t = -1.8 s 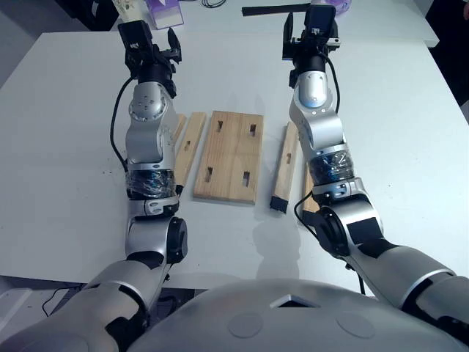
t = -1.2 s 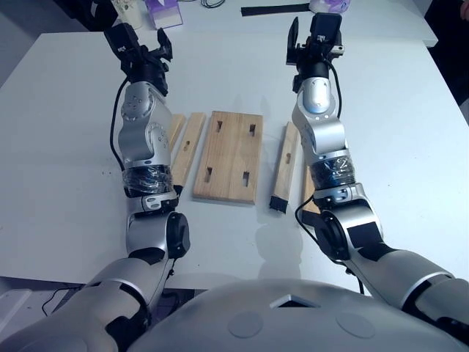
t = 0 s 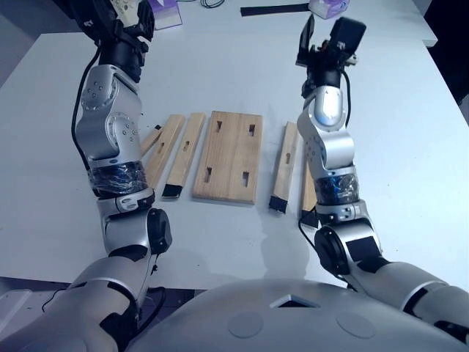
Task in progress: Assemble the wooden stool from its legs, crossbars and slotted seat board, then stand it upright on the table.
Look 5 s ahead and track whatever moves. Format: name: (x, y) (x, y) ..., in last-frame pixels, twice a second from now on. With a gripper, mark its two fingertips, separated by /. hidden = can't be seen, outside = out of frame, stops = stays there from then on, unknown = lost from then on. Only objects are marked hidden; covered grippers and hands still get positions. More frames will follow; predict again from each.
wooden crossbar with two black tips: (144, 146) (144, 146) (144, 146) (144, 146) (144, 146) (144, 146) (137, 98) (127, 26) hidden (265, 17) (271, 24)
left gripper: (105, 1)/(144, 0) (107, 52)/(141, 55) (109, 102)/(137, 111) (114, 137)/(137, 150) (122, 147)/(143, 160) (130, 152)/(144, 162) (128, 112)/(137, 117) (150, 29)/(163, 32) (224, 17)/(235, 21) (252, 37)/(261, 46) (255, 45)/(264, 56)
right gripper: (312, 15)/(349, 23) (312, 22)/(349, 29) (312, 30)/(349, 34) (316, 38)/(352, 40) (321, 43)/(357, 46) (321, 44)/(357, 48) (324, 41)/(359, 44) (308, 22)/(327, 22) (277, 0)/(273, 0) (275, 0)/(270, 0) (281, 0)/(276, 0)

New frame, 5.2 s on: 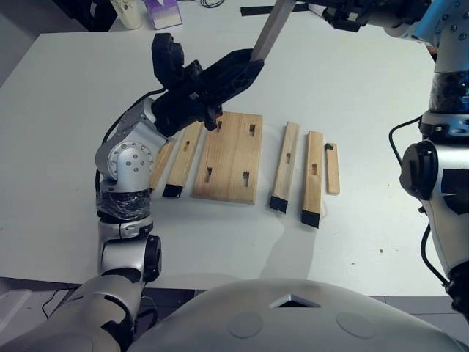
wooden leg with black tip: (313, 178) (313, 178) (313, 178) (313, 178) (313, 178) (313, 178) (315, 174) stops
wooden crossbar with two black tips: (273, 27) (298, 72) (323, 116) (331, 140) (327, 149) (327, 150) (325, 152) (327, 147) stops
left gripper: (256, 49)/(265, 62) (242, 44)/(258, 52) (228, 39)/(252, 43) (209, 41)/(236, 40) (188, 48)/(212, 41) (183, 50)/(206, 42) (185, 51)/(209, 43) (188, 51)/(212, 44) (188, 53)/(213, 46) (188, 55)/(213, 49) (188, 57)/(213, 52)
right gripper: (284, 0)/(280, 0) (298, 51)/(296, 56) (312, 101)/(312, 112) (317, 126)/(316, 139) (314, 134)/(312, 146) (315, 134)/(313, 146) (311, 140)/(310, 153) (315, 134)/(313, 147) (309, 123)/(305, 139) (301, 111)/(295, 130) (293, 99)/(285, 122)

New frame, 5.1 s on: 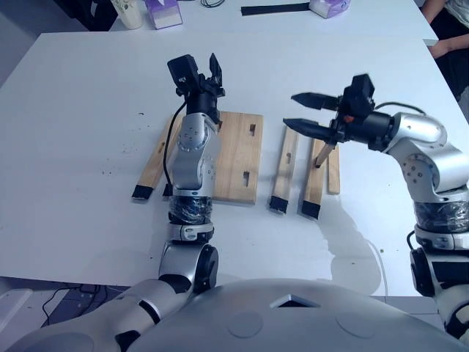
wooden leg with black tip: (317, 171) (317, 170) (317, 169) (317, 169) (315, 168) (313, 167) (323, 147) (322, 146) (318, 144) (313, 142) (308, 139)
wooden crossbar with two black tips: (328, 148) (327, 147) (327, 147) (326, 146) (324, 146) (321, 145) (335, 122) (332, 122) (327, 122) (323, 122) (318, 122)
left gripper: (188, 58)/(213, 53) (149, 59)/(175, 47) (110, 61)/(136, 41) (76, 67)/(102, 42) (62, 97)/(86, 70) (47, 126)/(70, 98) (59, 123)/(82, 97) (68, 116)/(92, 90) (67, 113)/(90, 87) (67, 110)/(89, 83) (66, 106)/(88, 79)
right gripper: (291, 97)/(283, 120) (299, 130)/(290, 152) (306, 163)/(298, 183) (312, 189)/(303, 208) (314, 185)/(297, 205) (315, 182)/(292, 202) (328, 166)/(309, 177) (328, 145)/(301, 161) (326, 148)/(304, 162) (325, 150)/(307, 162) (324, 153)/(310, 163)

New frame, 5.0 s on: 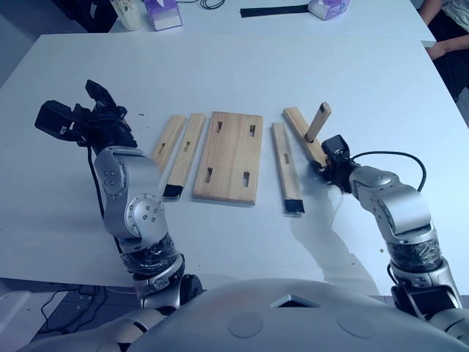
wooden leg with black tip: (308, 139) (309, 29) (313, 10) (311, 10) (277, 16) (264, 25) (256, 32) (196, 55) (171, 123) (173, 133) (170, 132)
wooden crossbar with two black tips: (318, 122) hidden hidden hidden hidden (278, 3) (281, 6) (259, 23) (224, 126) (222, 140) (219, 137)
left gripper: (66, 106)/(88, 79) (110, 38)/(120, 27) (159, 5)/(177, 3) (190, 0)/(213, 0) (206, 0)/(227, 0) (215, 0)/(233, 0) (218, 0)/(237, 0) (203, 23)/(213, 40) (188, 106)/(191, 128) (191, 120)/(193, 140) (187, 118)/(189, 138)
right gripper: (324, 153)/(310, 163) (320, 41)/(309, 47) (326, 24)/(315, 27) (323, 5)/(311, 13) (307, 23)/(300, 43) (302, 38)/(297, 63) (300, 51)/(296, 75) (327, 64)/(316, 89) (348, 72)/(332, 91) stops

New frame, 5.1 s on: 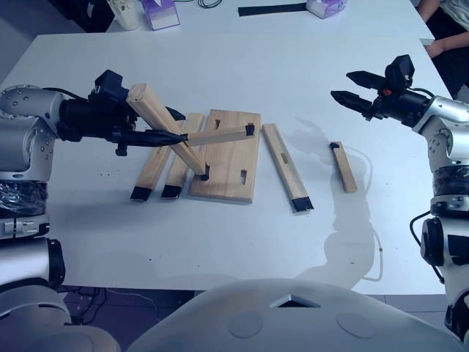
slotted wooden seat board: (226, 155) (229, 162) (238, 154) (240, 152) (236, 148) stops
wooden leg with black tip: (160, 156) (157, 158) (159, 157) (159, 156) (157, 158) (157, 158) (156, 158) (153, 161) (147, 164) hidden hidden
wooden leg with black tip: (169, 131) (178, 151) (191, 153) (192, 150) (184, 146) stops
wooden crossbar with two black tips: (218, 136) (228, 159) (239, 155) (240, 153) (232, 149) stops
left gripper: (185, 118)/(188, 138) (198, 141)/(197, 163) (208, 142)/(210, 165) (210, 141)/(211, 164) (197, 146)/(201, 167) (164, 142)/(182, 160) (145, 146)/(166, 152) (139, 163)/(161, 163) (133, 177)/(152, 178) outside outside
right gripper: (346, 74)/(331, 92) (338, 86)/(324, 102) (333, 89)/(318, 106) (327, 97)/(312, 113) (333, 99)/(317, 112) (337, 100)/(320, 111) (346, 99)/(327, 106) (349, 100)/(328, 103) (349, 106)/(328, 108) (357, 58)/(333, 59) (365, 10)/(338, 10)

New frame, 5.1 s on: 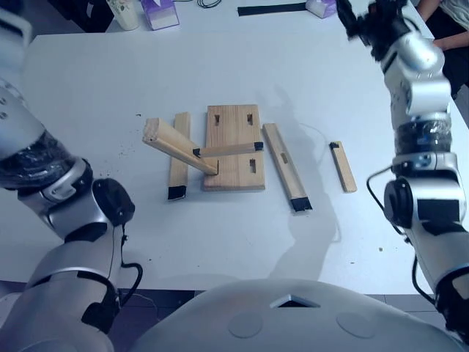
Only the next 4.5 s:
wooden leg with black tip: hidden hidden (219, 3) (232, 9) (257, 23) (282, 37) (293, 77) (301, 123) (295, 123) (292, 130)
left gripper: outside outside (201, 0)/(218, 9) (202, 0)/(229, 24) (165, 0)/(189, 13) (128, 0)/(149, 2) (97, 0)/(116, 0) (67, 0)/(85, 0) (77, 0)/(95, 0) (90, 2)/(104, 0)
right gripper: (366, 0)/(339, 0) outside outside outside outside (311, 0)/(301, 16) (307, 46)/(301, 64) (301, 103)/(300, 125) (294, 103)/(294, 124) (289, 110)/(290, 132)

